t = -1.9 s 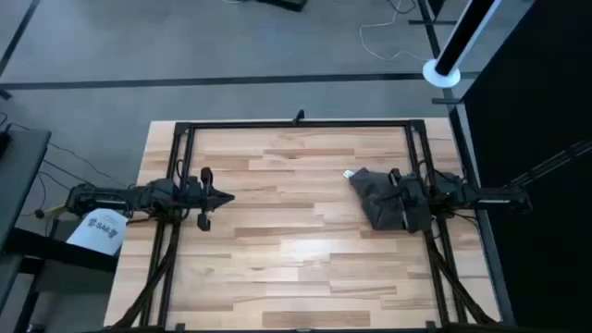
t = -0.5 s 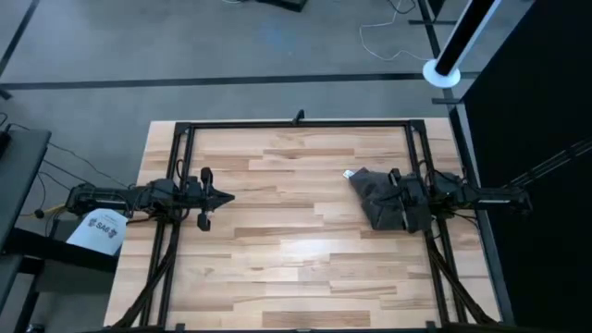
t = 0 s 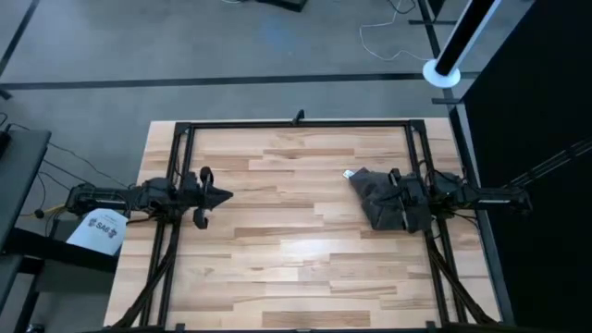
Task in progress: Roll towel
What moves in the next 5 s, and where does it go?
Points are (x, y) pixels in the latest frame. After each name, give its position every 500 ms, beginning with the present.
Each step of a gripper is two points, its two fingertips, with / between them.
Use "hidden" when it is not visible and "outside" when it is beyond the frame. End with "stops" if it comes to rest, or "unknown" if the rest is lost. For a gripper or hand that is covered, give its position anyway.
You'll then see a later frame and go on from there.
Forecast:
dark grey towel: (388, 201) (388, 201) (388, 201) (388, 201) (376, 202) (361, 204) (347, 205) (339, 207) (335, 217) (333, 218) (326, 221)
robot's left gripper: (234, 195)/(234, 195) (229, 186)/(229, 186) (288, 184)/(288, 184) (348, 174)/(351, 183) (362, 181)/(366, 194) (363, 194)/(363, 195) (323, 187)/(322, 187) (308, 191)/(308, 191) (295, 209)/(295, 209) (286, 218)/(286, 218) (274, 210)/(274, 214)
robot's right gripper: (374, 202)/(374, 202) (374, 202)/(374, 202) (374, 202)/(374, 202) (374, 202)/(374, 202) (374, 202)/(374, 202) (374, 202)/(374, 202) (374, 202)/(374, 202) (389, 184)/(389, 184) (355, 186)/(357, 181) (330, 194)/(330, 187) (342, 204)/(342, 204)

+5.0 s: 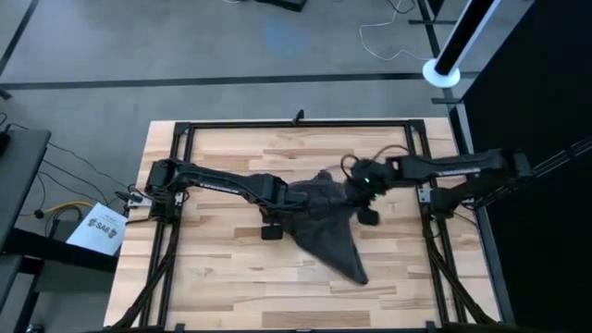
dark grey towel: (326, 221) (332, 223) (333, 223) (333, 223) (332, 223) (318, 180) (309, 167) (323, 203) (329, 201) (321, 168) (315, 140)
robot's left gripper: (274, 210)/(274, 214) (278, 216)/(276, 229) (280, 206)/(280, 219) (276, 201)/(277, 214) (273, 216)/(273, 218) (274, 148)/(274, 148) (243, 138)/(243, 138) (262, 212)/(262, 212) (254, 65)/(254, 65) (201, 25)/(201, 25) (254, 133)/(254, 133)
robot's right gripper: (342, 204)/(342, 204) (361, 235)/(361, 235) (361, 238)/(361, 237) (361, 238)/(361, 237) (361, 235)/(361, 235) (357, 159)/(357, 158) (371, 165)/(371, 165) (378, 225)/(378, 225) (367, 77)/(367, 77) (419, 59)/(419, 59) (383, 160)/(383, 159)

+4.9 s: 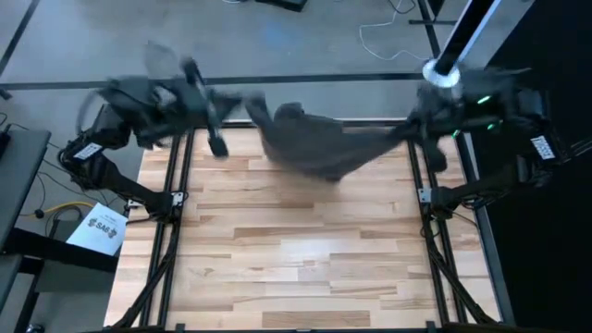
dark grey towel: (315, 142) (313, 131) (310, 120) (310, 120) (312, 139) (314, 158) (303, 94) (303, 129) (307, 176) (312, 221) (314, 227)
robot's left gripper: (249, 92)/(249, 92) (238, 240)/(238, 240) (249, 193)/(249, 193) (222, 66)/(222, 66) (239, 102)/(239, 102) (187, 45)/(187, 45) outside (233, 50)/(233, 50) (241, 218)/(241, 218) (250, 298)/(250, 298) (254, 263)/(254, 263)
robot's right gripper: (383, 134)/(383, 134) (389, 246)/(388, 245) (364, 197)/(364, 197) (405, 74)/(405, 74) (412, 130)/(413, 129) (435, 66)/(435, 65) outside (387, 69)/(387, 69) (365, 226)/(365, 225) (374, 315)/(374, 314) (370, 279)/(370, 279)

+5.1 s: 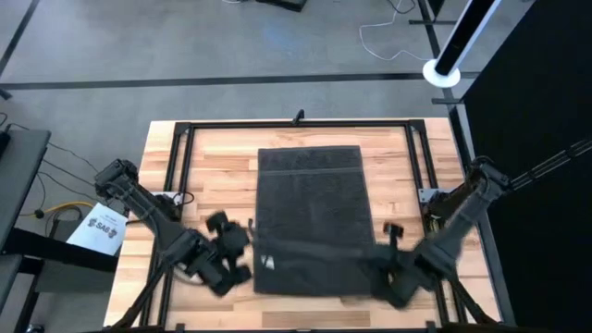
dark grey towel: (314, 224) (314, 211) (314, 203) (314, 202) stops
robot's left gripper: (250, 242)/(250, 242) (254, 188)/(254, 188) (258, 164)/(258, 164) (257, 150)/(257, 150) (259, 155)/(259, 155) (256, 177)/(256, 177) (256, 159)/(256, 159) (256, 155)/(256, 155) (249, 154)/(253, 160) (264, 184)/(267, 192) (277, 205)/(280, 213)
robot's right gripper: (368, 259)/(368, 258) (355, 190)/(355, 190) (353, 160)/(353, 160) (351, 156)/(351, 156) (353, 154)/(353, 153) (354, 184)/(354, 184) (351, 158)/(351, 158) (349, 153)/(349, 152) (349, 151)/(354, 144) (355, 155)/(359, 150) (352, 153)/(353, 153)

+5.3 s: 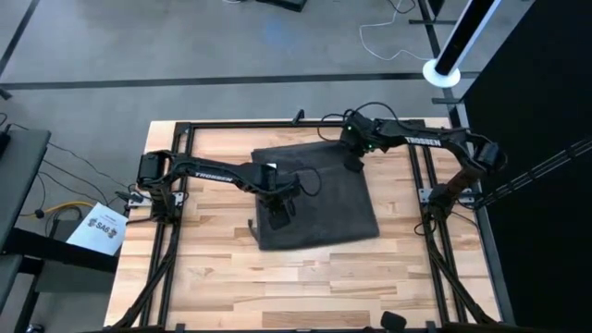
dark grey towel: (314, 196) (314, 196) (308, 204) (304, 211) stops
robot's left gripper: (277, 204)/(280, 211) (277, 208)/(280, 216) (261, 228)/(263, 236) (258, 233)/(260, 241) (262, 233)/(264, 241) stops
robot's right gripper: (351, 148)/(351, 148) (358, 154)/(362, 147) (356, 200)/(357, 197) (349, 186)/(350, 184) (353, 166)/(355, 165) (340, 185)/(340, 183) (348, 162)/(348, 161) (340, 171)/(342, 166) (337, 181)/(337, 180) (351, 159)/(351, 159) (342, 167)/(344, 165)

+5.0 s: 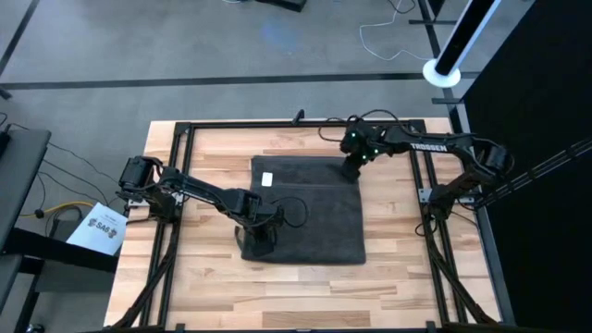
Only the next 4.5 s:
dark grey towel: (304, 211) (317, 202) (319, 199) (317, 199) (312, 201) (311, 201) (310, 202) (309, 204) stops
robot's left gripper: (264, 234)/(267, 242) (264, 234)/(266, 242) (265, 233)/(267, 241) (260, 239)/(263, 247) (255, 240)/(256, 248) (258, 243)/(257, 255) (255, 247)/(253, 257) (255, 250)/(255, 259) (257, 257)/(258, 266) (256, 258)/(257, 267)
robot's right gripper: (342, 167)/(344, 165) (356, 164)/(356, 164) (355, 156)/(355, 156) (358, 152)/(358, 152) (348, 186)/(348, 186) (366, 254)/(362, 244) (365, 256)/(364, 247) (363, 263)/(362, 253) (349, 259)/(348, 245) (350, 256)/(348, 243)

